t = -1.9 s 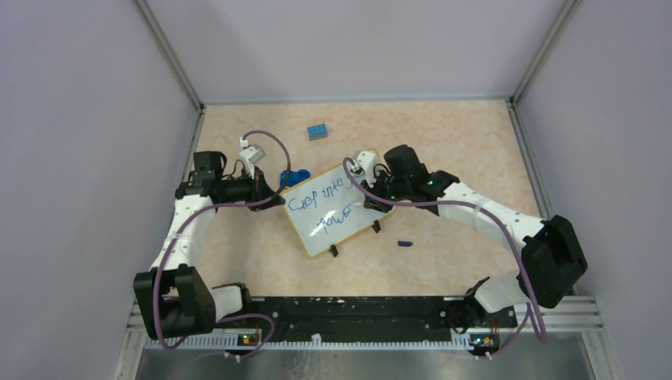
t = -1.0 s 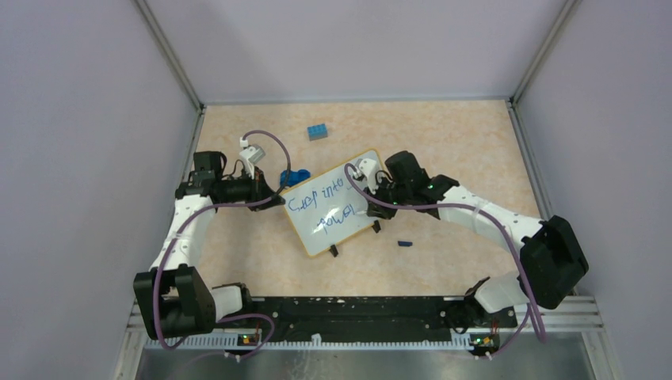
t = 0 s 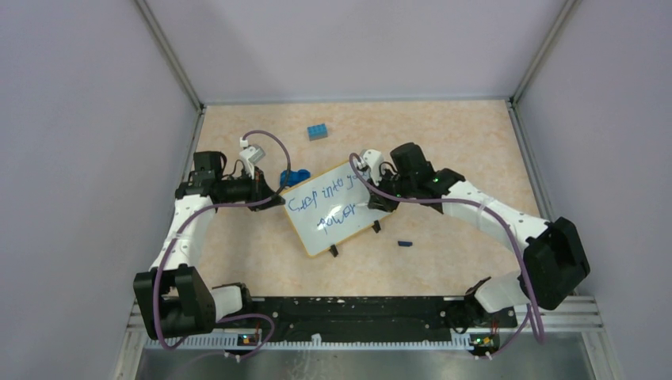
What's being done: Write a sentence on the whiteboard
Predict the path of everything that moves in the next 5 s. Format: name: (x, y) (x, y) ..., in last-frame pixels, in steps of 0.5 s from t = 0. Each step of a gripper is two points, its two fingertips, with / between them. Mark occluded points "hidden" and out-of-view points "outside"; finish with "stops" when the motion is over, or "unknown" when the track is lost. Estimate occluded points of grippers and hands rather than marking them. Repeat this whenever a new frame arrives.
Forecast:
white marker pen: (377, 205) (379, 205) (381, 205) (378, 201) (377, 191) (419, 166) (444, 168) stops
robot's left gripper: (285, 200)/(285, 201) (285, 200)/(285, 201) (285, 200)/(285, 201) (285, 200)/(285, 201) (277, 190)/(284, 196) (297, 149)/(305, 166) (396, 212)/(396, 228) (406, 230)/(406, 243) (405, 239)/(405, 246) (406, 245)/(405, 249) (396, 253)/(396, 254)
robot's right gripper: (369, 204)/(370, 202) (370, 200)/(371, 198) (375, 203)/(376, 201) (375, 204)/(376, 203) (372, 189)/(372, 188) (419, 163)/(420, 162) (439, 166)/(440, 166) stops

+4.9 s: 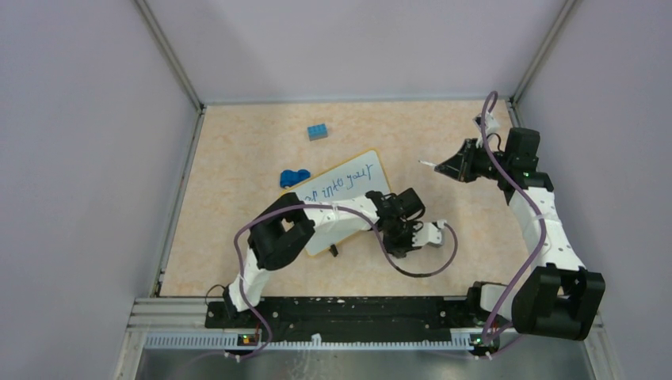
white marker pen: (441, 169) (436, 171) (415, 193) (400, 204) (398, 205) (397, 205) (395, 206) (393, 207) (388, 205) (383, 203) (381, 203)
robot's left gripper: (400, 254)/(399, 255) (387, 214)/(387, 216) (353, 196)/(353, 197) (353, 203)/(353, 205) (356, 208)/(356, 209) (358, 209)/(358, 210) (361, 211)/(361, 212) (362, 212)/(362, 214) (366, 207)/(366, 208) (362, 206)/(362, 207) (367, 185)/(367, 202)
robot's right gripper: (437, 167)/(438, 167) (431, 168)/(432, 168) (409, 192)/(409, 192) (394, 205)/(394, 205) (392, 207)/(392, 206) (391, 207)/(391, 206) (390, 207)/(390, 207) (387, 208)/(387, 208) (383, 205)/(383, 204) (377, 204)/(377, 204) (375, 201)/(375, 200)

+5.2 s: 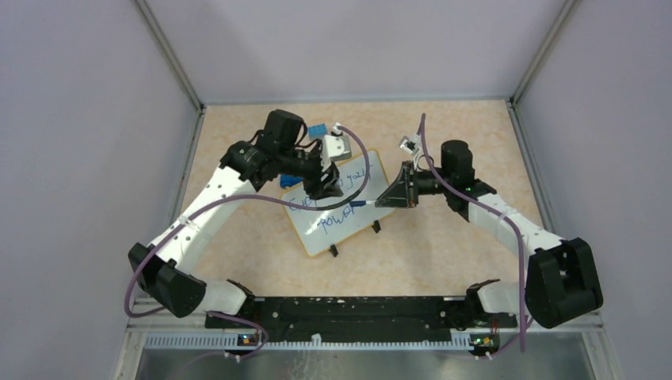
white marker pen: (380, 203) (378, 205) (377, 206) (376, 209) (377, 211) (379, 210) (384, 214) (383, 229) (382, 231) (384, 224) (411, 191)
blue marker cap: (358, 204) (356, 209) (354, 210) (355, 212) (356, 215) (356, 213) (359, 209) hidden hidden (364, 210) (395, 174)
robot's left gripper: (341, 176)/(344, 194) (342, 199)/(343, 215) (350, 211)/(350, 217) (353, 217)/(353, 217) (355, 220)/(355, 220) (354, 219)/(354, 219) (349, 214)/(349, 214) (353, 213)/(353, 213) (353, 215)/(353, 215) (354, 204)/(349, 215) (336, 181)/(337, 202)
robot's right gripper: (375, 202)/(375, 202) (372, 206)/(372, 205) (370, 208)/(370, 207) (370, 208)/(370, 208) (369, 211)/(369, 211) (370, 209)/(370, 208) (382, 198)/(385, 189) (374, 222)/(375, 214) (371, 229)/(372, 225) (370, 226)/(371, 225) (405, 181)/(406, 180)

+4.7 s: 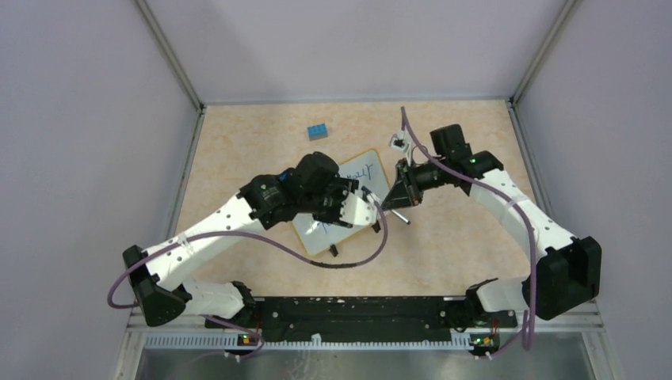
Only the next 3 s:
white marker pen: (391, 210) (429, 175) (443, 202) (448, 211) stops
blue marker cap: (369, 193) (418, 157) (432, 185) (439, 195) stops
robot's left gripper: (344, 189)/(341, 209) (336, 198)/(336, 219) (332, 194)/(336, 214) (307, 172)/(317, 187) (273, 158)/(286, 168) (239, 152)/(259, 156) (231, 174)/(251, 173)
robot's right gripper: (381, 207)/(382, 206) (423, 174)/(424, 173) (441, 205)/(442, 205) (445, 211)/(447, 211) (440, 213)/(448, 211) (438, 160)/(463, 155) (462, 141)/(488, 139)

